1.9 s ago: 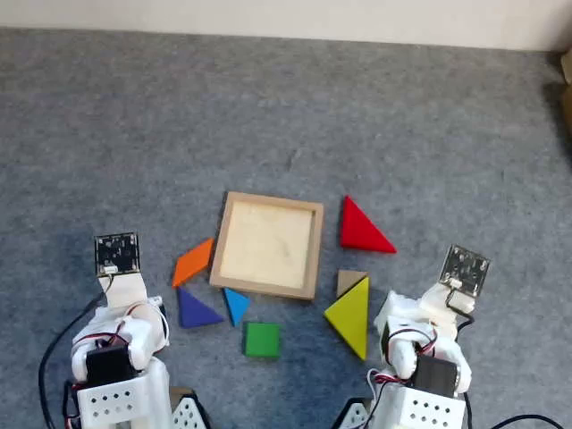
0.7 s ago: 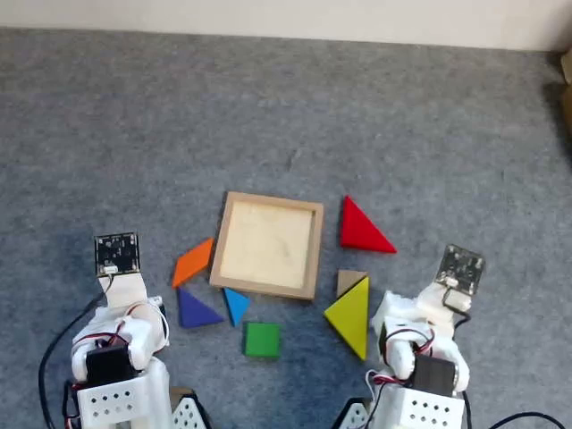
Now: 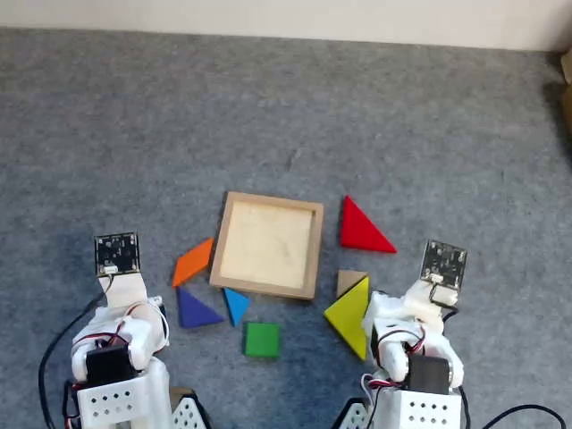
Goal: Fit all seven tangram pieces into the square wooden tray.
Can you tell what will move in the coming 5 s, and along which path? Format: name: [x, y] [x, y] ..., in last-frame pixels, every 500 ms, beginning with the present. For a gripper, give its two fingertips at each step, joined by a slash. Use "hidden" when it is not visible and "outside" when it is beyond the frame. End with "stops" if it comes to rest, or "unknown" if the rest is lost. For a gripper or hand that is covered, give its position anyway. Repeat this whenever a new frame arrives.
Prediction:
right gripper: [388, 320]/[396, 323] [390, 322]/[398, 319] [401, 290]/[410, 288] [374, 256]/[384, 252] [357, 252]/[374, 243] [350, 246]/[379, 232] [347, 241]/[384, 224] [348, 243]/[385, 225] [350, 245]/[386, 228] [350, 242]/[385, 226] [350, 239]/[384, 224]

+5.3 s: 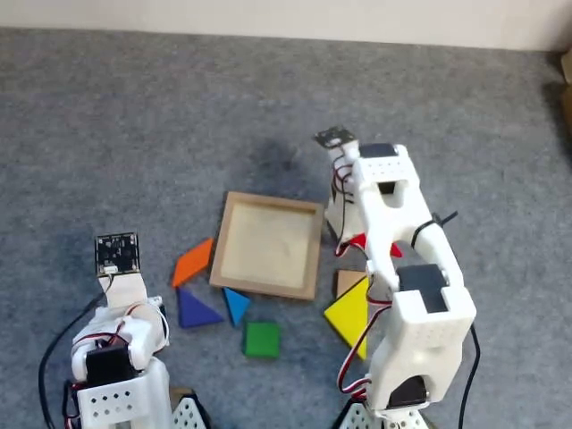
large red triangle: [372, 229] [348, 233] [324, 238] [299, 242] [297, 244] [296, 248] stops
right gripper: [350, 237]/[383, 223] [327, 236]/[361, 230] [303, 236]/[338, 237] [280, 235]/[316, 244] [275, 237]/[313, 246] [274, 240]/[316, 246] [296, 231]/[336, 233] [316, 263]/[357, 261] [326, 305]/[370, 303] [320, 313]/[368, 309] [322, 313]/[370, 309]

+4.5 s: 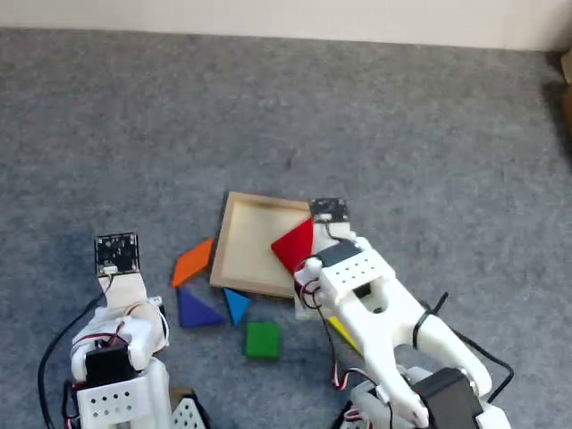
large yellow triangle: [352, 316] [352, 318] [353, 319] [352, 321] [351, 327] [356, 333] [359, 334] [360, 334] [359, 333] stops
right gripper: [320, 313]/[368, 309] [322, 313]/[370, 309] [323, 313]/[371, 309] [325, 313]/[372, 309] [328, 315]/[374, 311] [332, 324]/[377, 317] [331, 336]/[377, 324] [329, 346]/[376, 330] [329, 343]/[375, 328] [330, 341]/[377, 326] [331, 334]/[376, 321]

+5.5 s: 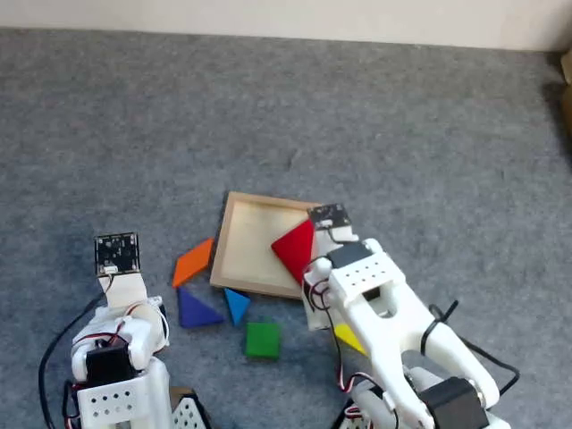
right gripper: [333, 325]/[375, 315] [333, 328]/[375, 318] [334, 330]/[374, 321] [335, 332]/[374, 324] [336, 331]/[374, 323] [337, 330]/[374, 322] [327, 301]/[361, 286] [315, 265]/[344, 241] [297, 250]/[318, 220] [277, 242]/[290, 207] [265, 230]/[283, 196]

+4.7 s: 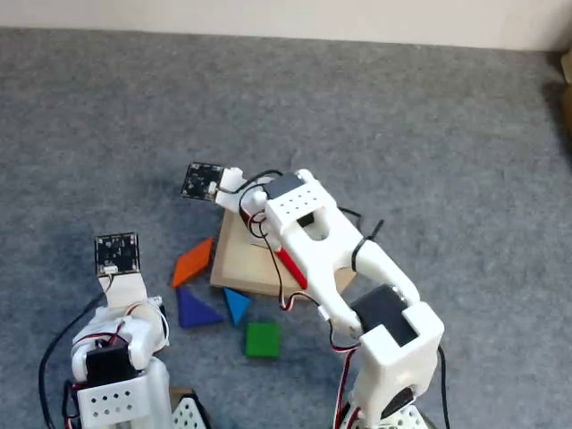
right gripper: [271, 239]/[281, 202] [262, 225]/[284, 191] [265, 224]/[294, 195] [278, 239]/[310, 211] [288, 227]/[319, 198] [338, 252]/[375, 242] [334, 269]/[371, 275] [332, 282]/[366, 286] [337, 273]/[370, 274] [354, 251]/[383, 246] [353, 262]/[381, 253]

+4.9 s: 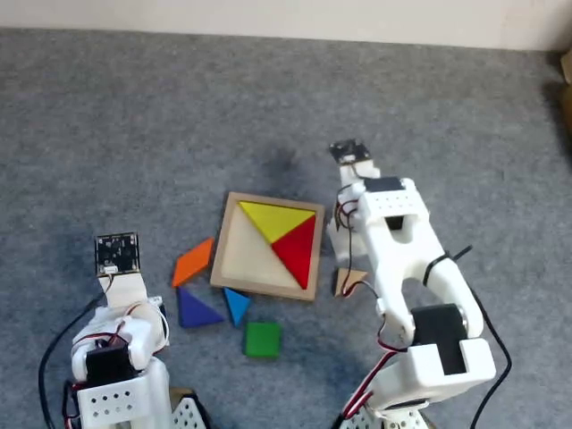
small tan triangle: [347, 279] [346, 300] [345, 317] hidden hidden hidden hidden hidden hidden hidden hidden
right gripper: [353, 259]/[381, 251] [355, 273]/[381, 262] [353, 292]/[377, 278] [337, 326]/[359, 308] [337, 328]/[356, 312] [338, 326]/[355, 311] [339, 316]/[355, 302] [331, 282]/[346, 268] [288, 285]/[300, 268] [284, 285]/[297, 269] [280, 285]/[295, 269]

